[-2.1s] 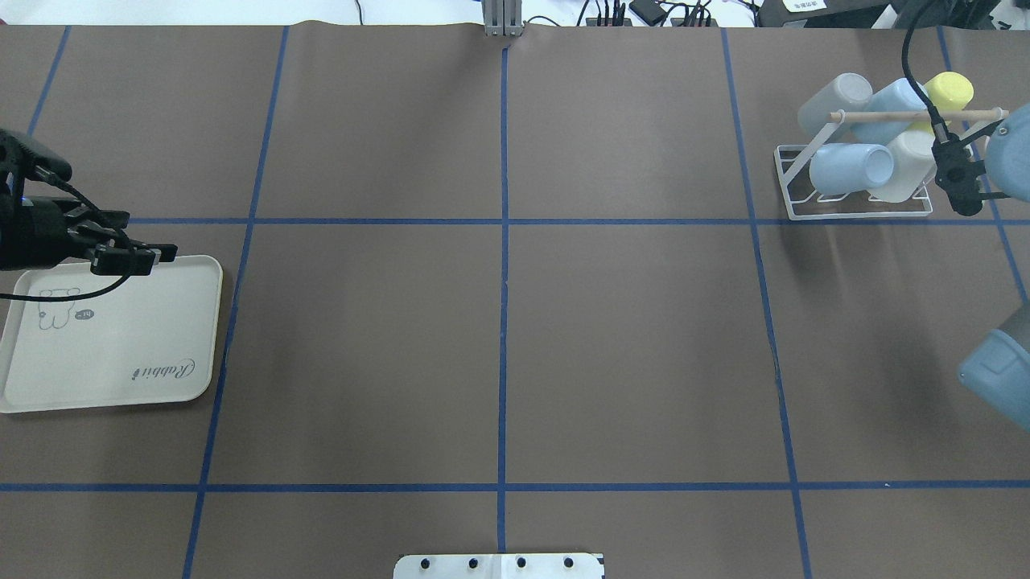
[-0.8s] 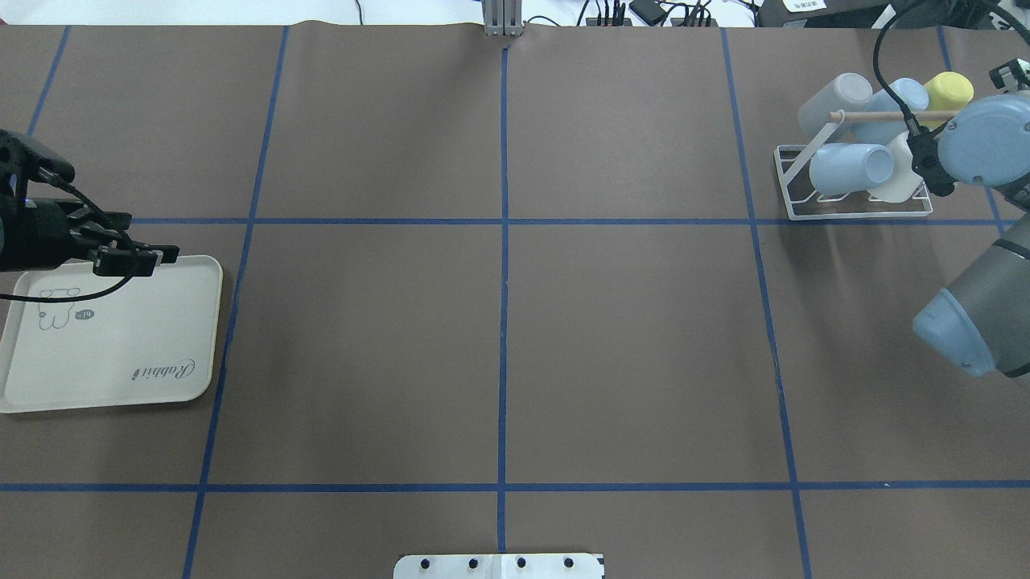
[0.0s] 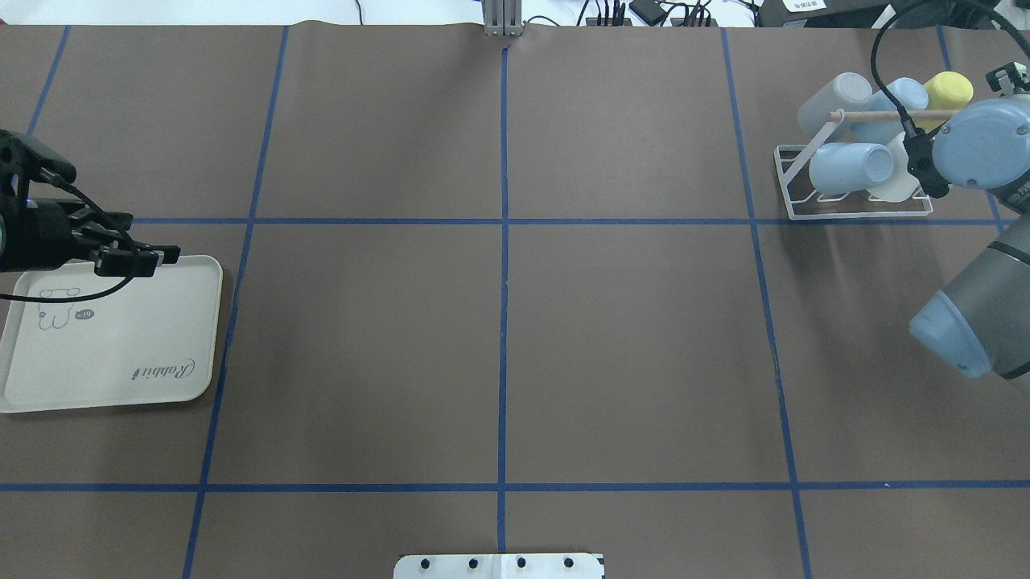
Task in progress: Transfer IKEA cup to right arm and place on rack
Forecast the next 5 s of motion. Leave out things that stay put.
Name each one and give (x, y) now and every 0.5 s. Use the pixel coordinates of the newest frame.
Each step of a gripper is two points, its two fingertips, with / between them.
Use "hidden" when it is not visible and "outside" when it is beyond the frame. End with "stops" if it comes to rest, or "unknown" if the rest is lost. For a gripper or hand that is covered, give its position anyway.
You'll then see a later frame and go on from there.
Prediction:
robot's right gripper: outside/(1024, 99) outside/(1014, 108) (1028, 157)/(1009, 115) (1023, 161)/(1001, 120) (1022, 165)/(997, 119) (1021, 170)/(991, 112) outside/(1022, 93) outside outside outside outside

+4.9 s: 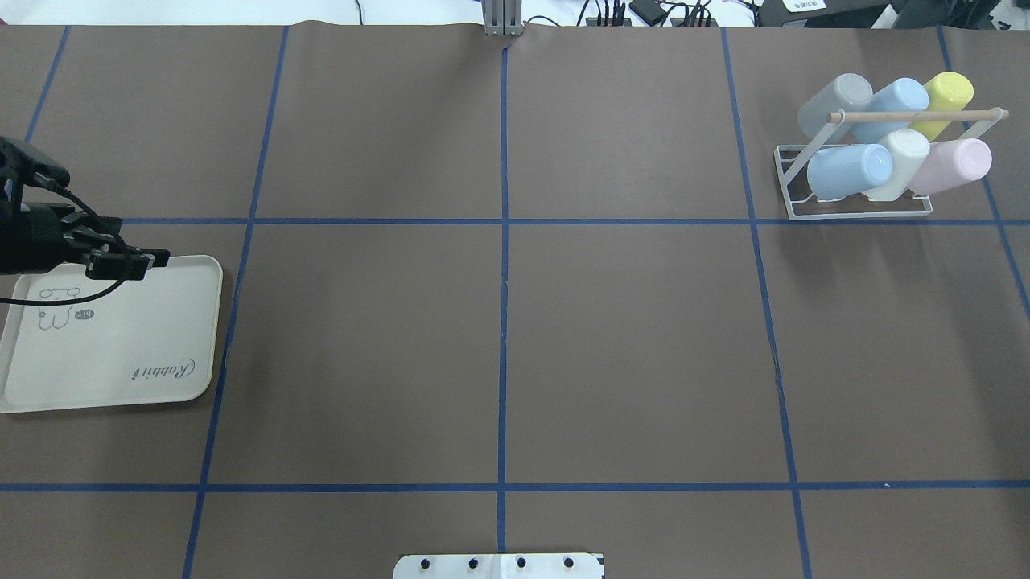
robot's left gripper: (128, 225)/(172, 256) (47, 213)/(96, 247) outside outside outside outside outside outside outside outside outside

